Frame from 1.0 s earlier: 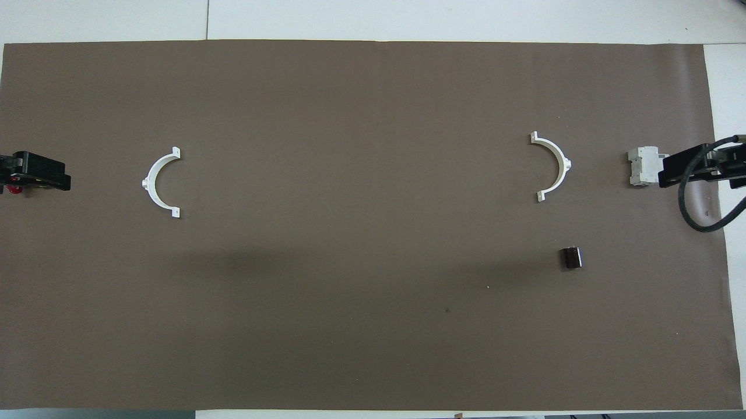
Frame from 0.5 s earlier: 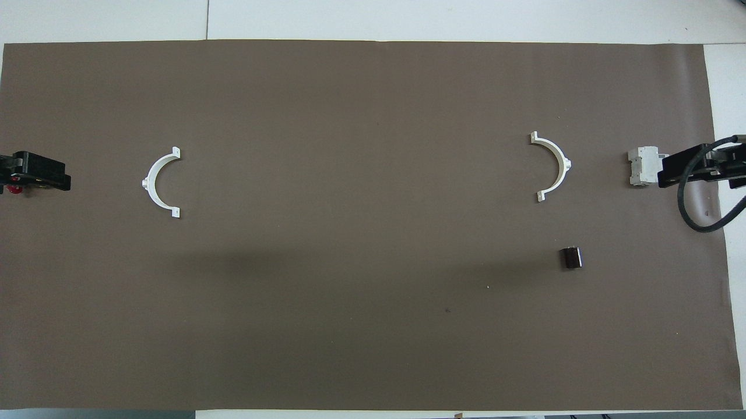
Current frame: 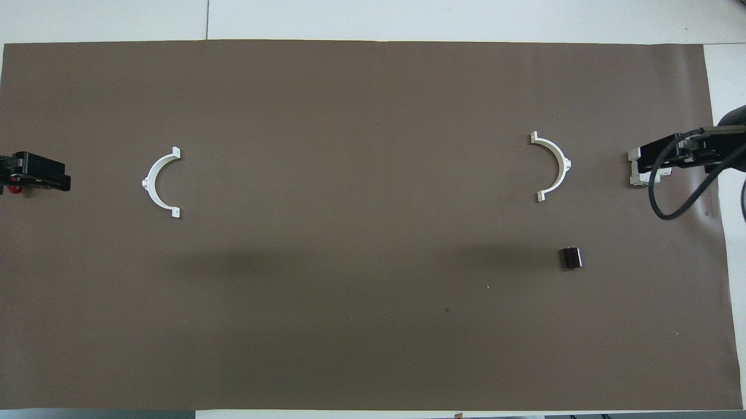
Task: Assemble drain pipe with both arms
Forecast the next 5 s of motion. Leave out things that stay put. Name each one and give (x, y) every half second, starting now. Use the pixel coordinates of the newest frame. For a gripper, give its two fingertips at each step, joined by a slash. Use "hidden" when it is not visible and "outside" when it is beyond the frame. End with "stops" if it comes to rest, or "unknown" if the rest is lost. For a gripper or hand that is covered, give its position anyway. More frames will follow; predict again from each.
white half-ring pipe clamp: (162, 182) (162, 182) (162, 182) (162, 182) (162, 182) (162, 182) (162, 182) (162, 180) (163, 174) (199, 165) (260, 163)
white half-ring pipe clamp: (551, 166) (551, 166) (551, 166) (551, 166) (531, 158) (476, 150) (394, 170) (376, 182) (371, 182) stops
robot's left gripper: (59, 183)/outside (59, 184)/outside (61, 183)/outside (87, 179)/(29, 182) (131, 167)/(82, 169) (146, 171)/(102, 173) (161, 181)/(122, 182) (150, 185)/(141, 185) (145, 183)/(136, 183) (178, 164)/(168, 166) (267, 169)/(258, 171)
robot's right gripper: (705, 166)/(643, 166) (605, 137)/(559, 140) (583, 161)/(549, 164) (572, 162)/(547, 165) (562, 163)/(553, 164) (479, 145)/(469, 146) (401, 172)/(392, 174) (389, 178)/(381, 180) (404, 159)/(371, 165) (578, 134)/(521, 129) (705, 191)/(641, 184)

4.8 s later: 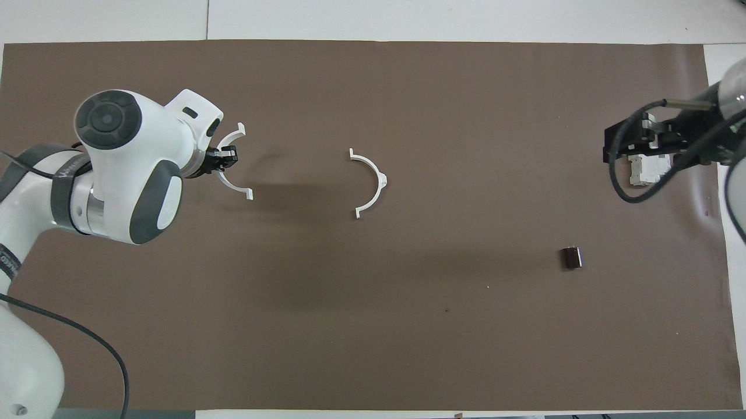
white half-ring pipe clamp: (233, 162) (287, 165) (326, 170) (335, 179) stops
robot's left gripper: (218, 166)/(208, 168) (300, 174)/(291, 175) (314, 173)/(305, 174) (325, 187)/(316, 188) (330, 183)/(306, 185) (319, 163)/(278, 171) (237, 137)/(191, 144) (170, 139)/(120, 143) (116, 153)/(61, 155) (73, 166)/(15, 170) (49, 171)/outside
robot's right gripper: (674, 162)/(608, 155) (697, 188)/(634, 182) (700, 189)/(637, 184) (707, 188)/(643, 183) (715, 189)/(651, 182) (722, 187)/(658, 183) stops

